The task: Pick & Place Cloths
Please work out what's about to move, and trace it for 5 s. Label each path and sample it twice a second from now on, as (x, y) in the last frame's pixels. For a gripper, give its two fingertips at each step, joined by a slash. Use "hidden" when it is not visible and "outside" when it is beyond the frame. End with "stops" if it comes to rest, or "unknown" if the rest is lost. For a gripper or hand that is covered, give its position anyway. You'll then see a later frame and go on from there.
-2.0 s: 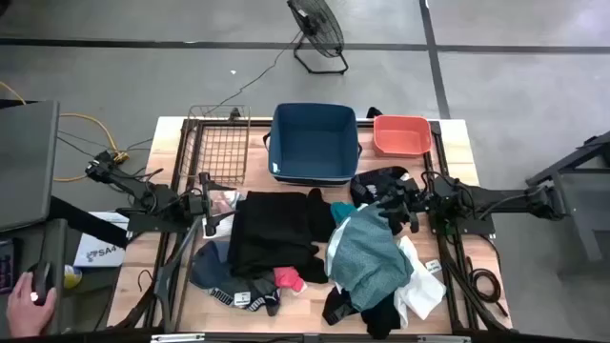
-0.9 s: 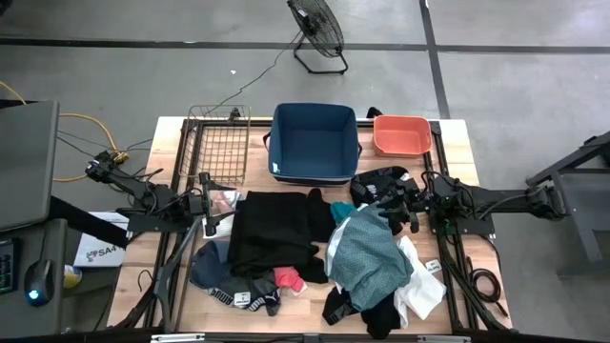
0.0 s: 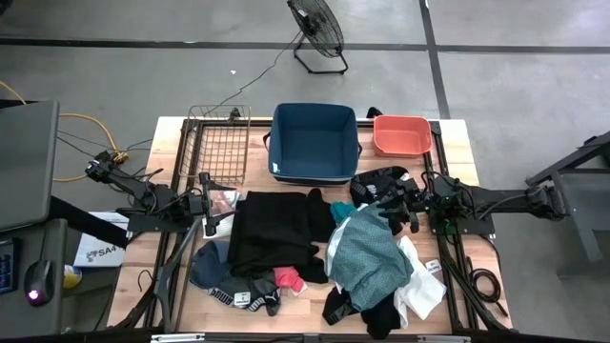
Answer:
robot's right gripper: (378, 213)/(376, 207) (378, 213)/(376, 207) (378, 213)/(376, 207) (378, 213)/(376, 206) (378, 212)/(376, 205) (380, 210)/(377, 203) (375, 212)/(374, 203) (376, 226)/(377, 216) (384, 252)/(383, 242) (382, 250)/(383, 239) (381, 260)/(382, 240)

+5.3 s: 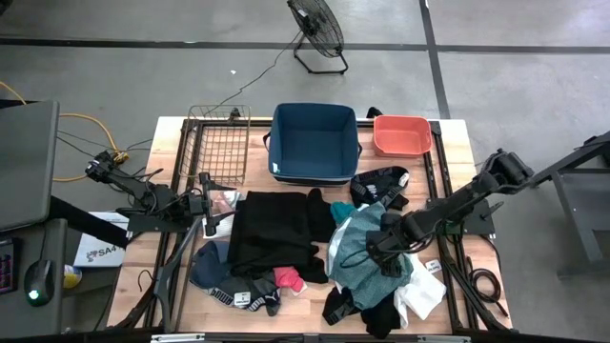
teal checkered cloth: (369, 255) (370, 255) (372, 258) (360, 239) (345, 196) (339, 142) (335, 107) (319, 116) (307, 126) (310, 139) (311, 146)
robot's right gripper: (382, 261)/(382, 241) (383, 257)/(384, 246) (382, 257)/(382, 255) (368, 234)/(368, 232) (361, 187)/(361, 185) (359, 127)/(360, 124) (354, 95)/(355, 93) (322, 100)/(323, 99) (316, 113)/(317, 112) (321, 132)/(322, 131) (321, 144)/(321, 143)

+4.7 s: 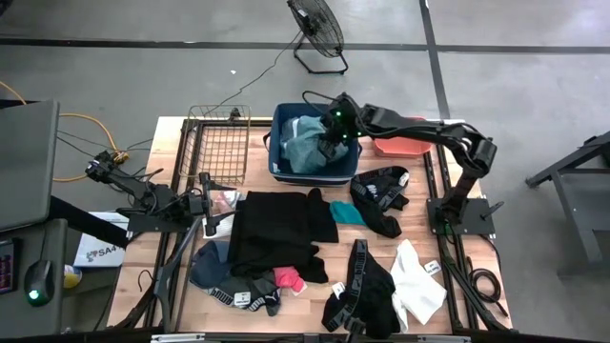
robot's left gripper: (237, 191)/(239, 212) (237, 191)/(239, 212) (237, 191)/(239, 212) (237, 191)/(239, 212) (237, 191)/(239, 212) (238, 195)/(239, 216) (237, 203)/(235, 224) (234, 201)/(233, 224) (237, 189)/(238, 210) (239, 185)/(242, 205) (255, 201)/(256, 222)
robot's right gripper: (322, 137)/(322, 136) (321, 146)/(323, 143) (321, 147)/(328, 139) (334, 145)/(342, 132) (357, 159)/(366, 145) (373, 182)/(385, 171) (380, 206)/(392, 196) (384, 224)/(395, 213) (382, 221)/(393, 209) stops

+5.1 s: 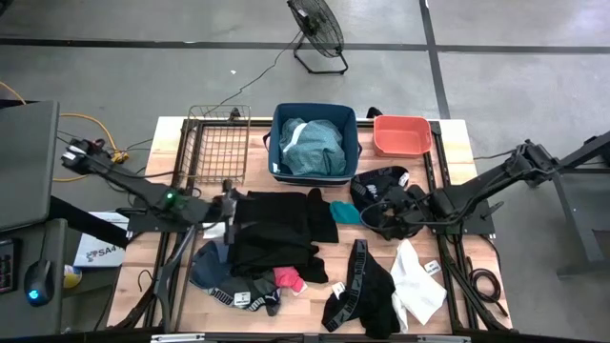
large black garment: (271, 232) (271, 232) (271, 232) (271, 232) (271, 232) (270, 232) (270, 232) (269, 230) (268, 225) (274, 212) (275, 216)
robot's left gripper: (259, 201)/(260, 222) (272, 195)/(271, 214) (274, 197)/(273, 215) (281, 197)/(279, 215) (273, 202)/(271, 220) (270, 208)/(267, 226) (265, 208)/(264, 226) (265, 218)/(265, 219) (266, 206)/(265, 207) (267, 191)/(267, 193) (270, 202)/(270, 203)
robot's right gripper: (377, 215)/(388, 203) (376, 216)/(384, 202) (379, 220)/(381, 204) (379, 215)/(380, 198) (375, 211)/(375, 196) stops

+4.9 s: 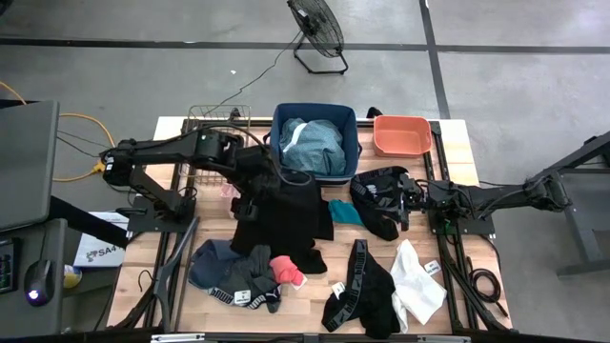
large black garment: (275, 214) (274, 225) (269, 231) (270, 231) (270, 231) (270, 230) (270, 230) (269, 230) (269, 224) (276, 191) (283, 159)
robot's left gripper: (269, 198)/(269, 199) (270, 214)/(270, 216) (263, 210)/(263, 214) (275, 202)/(272, 216) (289, 215)/(279, 233) (291, 230)/(281, 247) (291, 233)/(285, 244) (287, 240)/(287, 241) (285, 224)/(284, 225) (287, 188)/(287, 189) (279, 142)/(279, 144)

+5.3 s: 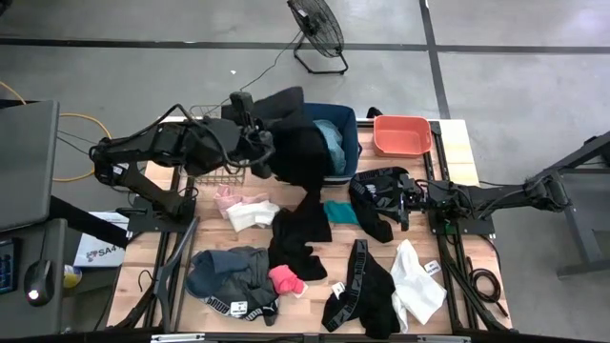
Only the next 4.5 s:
large black garment: (288, 139) (284, 147) (280, 154) (276, 162) (293, 149) (306, 135) (299, 126) (290, 120) (299, 127) (307, 134)
robot's left gripper: (284, 120)/(285, 121) (291, 127)/(291, 128) (273, 130)/(272, 132) (264, 128)/(263, 130) (297, 109)/(297, 110) (303, 101)/(303, 102) (286, 88)/(286, 89) (289, 93)/(288, 94) (313, 108)/(312, 109) (323, 117)/(324, 118)

